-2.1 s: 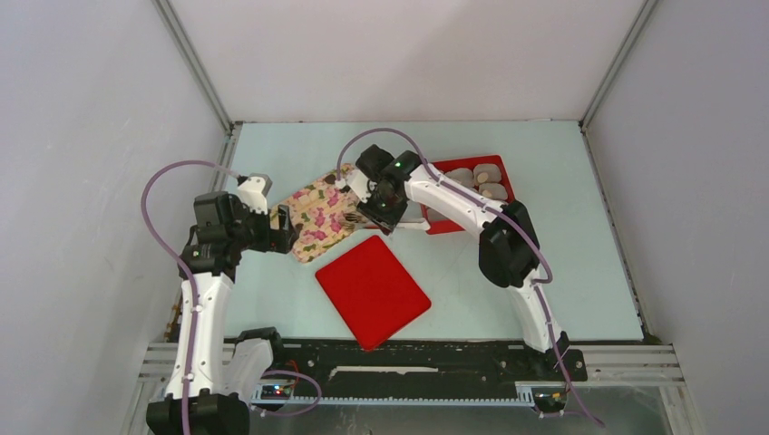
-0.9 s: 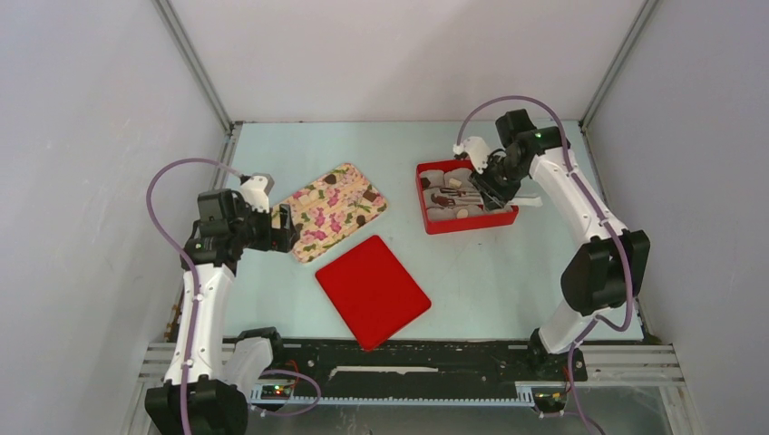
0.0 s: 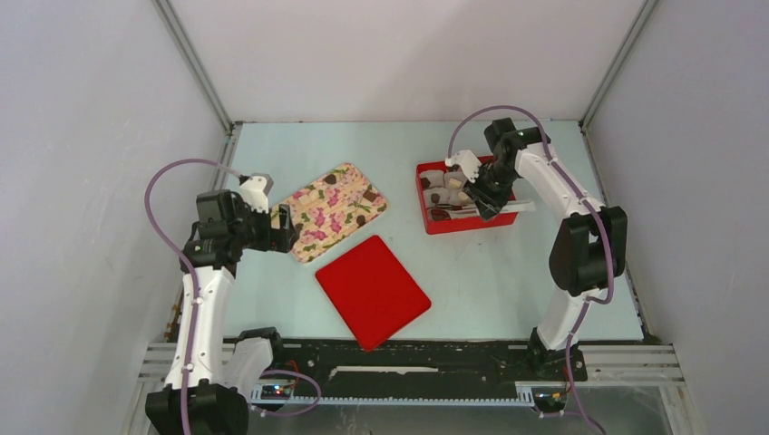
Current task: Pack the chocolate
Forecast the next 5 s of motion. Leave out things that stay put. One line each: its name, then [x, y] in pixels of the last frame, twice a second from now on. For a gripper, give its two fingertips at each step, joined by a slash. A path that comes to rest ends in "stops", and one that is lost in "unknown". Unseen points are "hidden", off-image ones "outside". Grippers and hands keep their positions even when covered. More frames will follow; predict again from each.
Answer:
metal tongs: [484, 210] [488, 209] [486, 206] [521, 200] [557, 206] [561, 219] [557, 226] stops
robot's left gripper: [267, 229]/[297, 234] [266, 229]/[297, 234] [266, 229]/[297, 234] [267, 228]/[298, 234] [271, 228]/[301, 233] [267, 230]/[299, 235] [284, 233]/[314, 241] [322, 250]/[340, 271] [346, 296]/[340, 312] [344, 313]/[344, 313] [362, 311]/[362, 311]
robot's right gripper: [484, 219]/[488, 212] [489, 218]/[493, 211] [486, 216]/[491, 207] [516, 208]/[525, 200] [558, 219]/[569, 220] [549, 230]/[563, 231] [550, 221]/[569, 223] [479, 221]/[488, 211] [476, 223]/[481, 214] [478, 223]/[484, 214] [466, 232]/[468, 227]

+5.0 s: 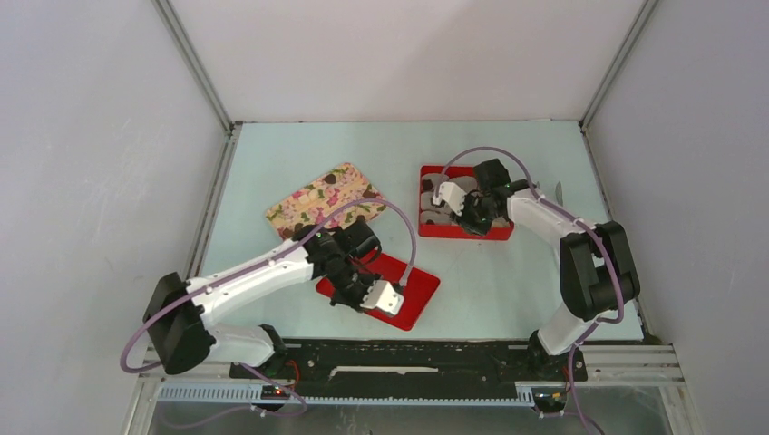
red box with paper cups: [465, 203] [462, 213] [462, 216] [463, 216] [463, 216] [463, 216] [463, 216] [463, 216] [463, 216] [474, 205] [490, 195]
red square lid: [377, 286] [373, 290] [381, 288] [390, 279] [399, 264] [400, 260] [404, 254] [403, 249] [418, 232] [458, 207] [475, 196]
robot's left gripper: [362, 311]/[362, 311] [358, 316]/[358, 316] [369, 309]/[369, 309] [387, 292]/[387, 292] [402, 269]/[402, 269] [405, 266]/[405, 266] [409, 255]/[409, 255] [403, 240]/[403, 242] [352, 196]/[358, 208] [359, 206]/[373, 214] [386, 202]/[407, 212]
robot's right gripper: [466, 232]/[467, 227] [456, 251]/[458, 241] [476, 202]/[498, 184] [461, 223]/[471, 199] [455, 269]/[455, 240] [446, 276]/[444, 252] [441, 269]/[441, 257] [439, 259]/[439, 256] [452, 236]/[452, 234] [490, 203]/[491, 203] [511, 191]/[512, 192]

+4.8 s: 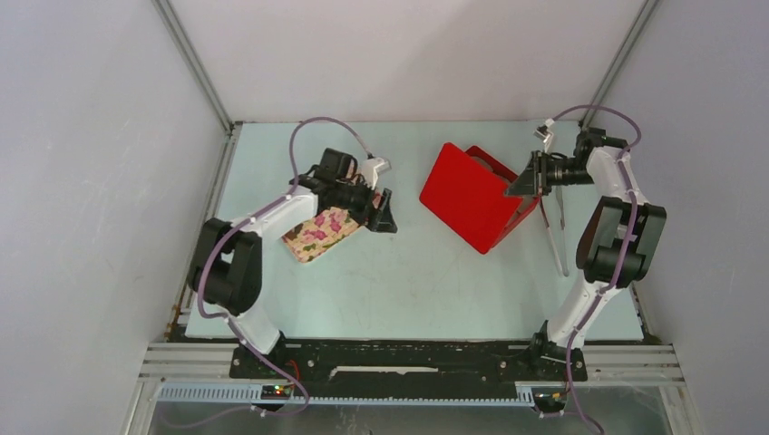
red box with paper cups: [485, 197] [496, 193] [500, 192] [501, 192] [502, 192] [502, 192] [501, 193] [491, 196] [468, 205] [459, 209] [459, 209]
red square lid: [470, 198] [481, 192] [488, 191] [491, 193] [487, 196] [487, 196] [486, 196] [479, 195] [454, 199] [442, 202] [441, 202]
robot's left gripper: [379, 217]/[396, 228] [393, 186]/[416, 193] [413, 199]/[437, 200] [448, 211]/[463, 199] [463, 219]/[476, 206] [454, 222]/[474, 212] [459, 224]/[477, 216] [458, 222]/[477, 219] [413, 213]/[432, 213] [390, 226]/[411, 229] [372, 197]/[395, 199]
robot's right gripper: [504, 193]/[505, 193] [520, 189]/[521, 190] [533, 192]/[534, 194] [537, 196]/[541, 203] [543, 176]/[554, 181] [533, 174]/[548, 177] [537, 170]/[552, 174] [526, 181]/[538, 186] [489, 213]/[499, 219] [508, 206]/[518, 213] [514, 190]/[519, 193]

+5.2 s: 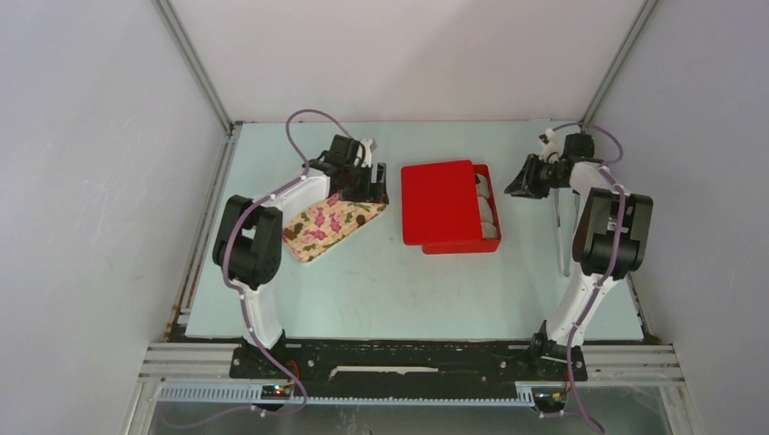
red square lid: [441, 202] [449, 202] [456, 202] stops
robot's left gripper: [364, 200]/[388, 202] [386, 209]/[409, 214] [393, 207]/[416, 213] [393, 209]/[417, 216] [373, 181]/[396, 184] [429, 173]/[443, 174] [439, 184]/[454, 185] [435, 197]/[447, 203] [444, 226]/[454, 229] [432, 173]/[445, 177] [439, 185]/[451, 183]
robot's right gripper: [506, 191]/[510, 193] [493, 202]/[498, 204] [490, 204]/[495, 206] [498, 206]/[504, 208] [515, 178]/[519, 179] [479, 159]/[481, 160] [477, 167]/[479, 169] [494, 196]/[496, 198] [487, 222]/[488, 224] [495, 172]/[496, 173] [475, 174]/[476, 177]

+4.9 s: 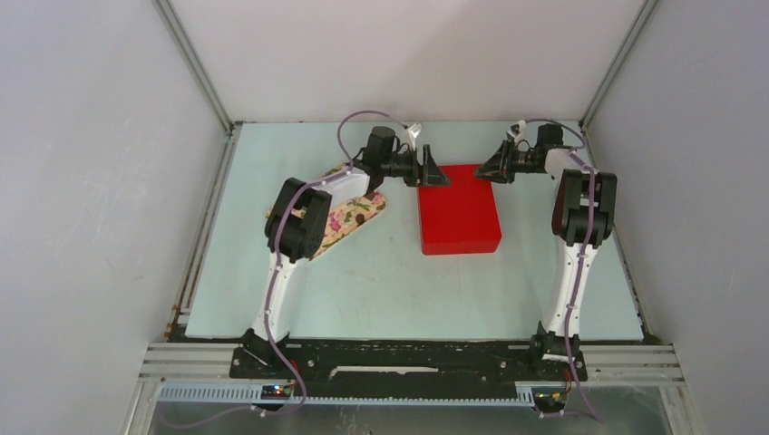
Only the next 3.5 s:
robot's left gripper: [439, 185]/[451, 183] [432, 178]/[443, 180] [439, 210]/[448, 212] [422, 211]/[435, 218] [361, 176]/[384, 193] [295, 194]/[323, 198] [261, 175]/[295, 178] [225, 138]/[267, 138]
robot's right gripper: [475, 174]/[476, 177] [486, 192]/[487, 194] [484, 228]/[485, 230] [498, 216]/[501, 218] [501, 206]/[519, 208] [504, 204]/[529, 203] [506, 181]/[537, 177] [521, 130]/[556, 125]

